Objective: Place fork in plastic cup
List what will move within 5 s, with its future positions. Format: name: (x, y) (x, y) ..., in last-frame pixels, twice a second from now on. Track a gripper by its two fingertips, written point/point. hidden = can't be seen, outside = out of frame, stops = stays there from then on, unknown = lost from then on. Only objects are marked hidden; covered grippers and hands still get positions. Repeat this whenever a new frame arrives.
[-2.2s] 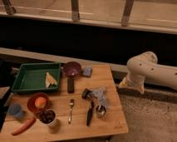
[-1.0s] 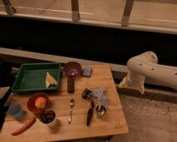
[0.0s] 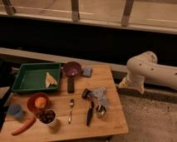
robot's right gripper: (122, 87)/(143, 92) (110, 92)/(131, 92) (89, 97)/(109, 94) (82, 99)/(103, 94) (81, 101)/(101, 97) (70, 101)/(89, 96) (67, 104)/(86, 99) (63, 105)/(82, 99) (62, 105)/(81, 100) (65, 104)/(83, 100) (68, 105)/(81, 102)

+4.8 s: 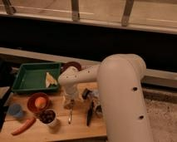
metal fork: (71, 111) (71, 111) (73, 110) (73, 106) (70, 102) (58, 99) (44, 99) (37, 98) (33, 96) (28, 93) (15, 95)
robot's right gripper: (66, 105)/(83, 101) (70, 105)/(78, 103) (73, 104)/(74, 104) (72, 101)/(73, 100) (70, 95)/(71, 95) (59, 91)/(60, 90) (42, 91)/(43, 91) (37, 93)/(38, 92) (36, 93)/(37, 92) (24, 86)/(26, 85) (12, 89)/(13, 88)

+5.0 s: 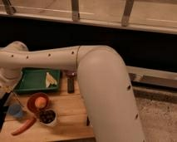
metal fork: (15, 95) (11, 99) (10, 98) (10, 101) (10, 102) (10, 102) (10, 102) (11, 103) (13, 105) (14, 106) (14, 107)
robot's right gripper: (12, 89)/(13, 88) (6, 91)/(7, 90) (5, 92)/(6, 91) (6, 94)/(7, 93) (5, 95)/(6, 94) (5, 95)/(6, 94) (4, 95)/(5, 94) (7, 97)/(8, 96) (9, 100)/(10, 99) (9, 103)/(13, 100) (5, 106)/(18, 96)

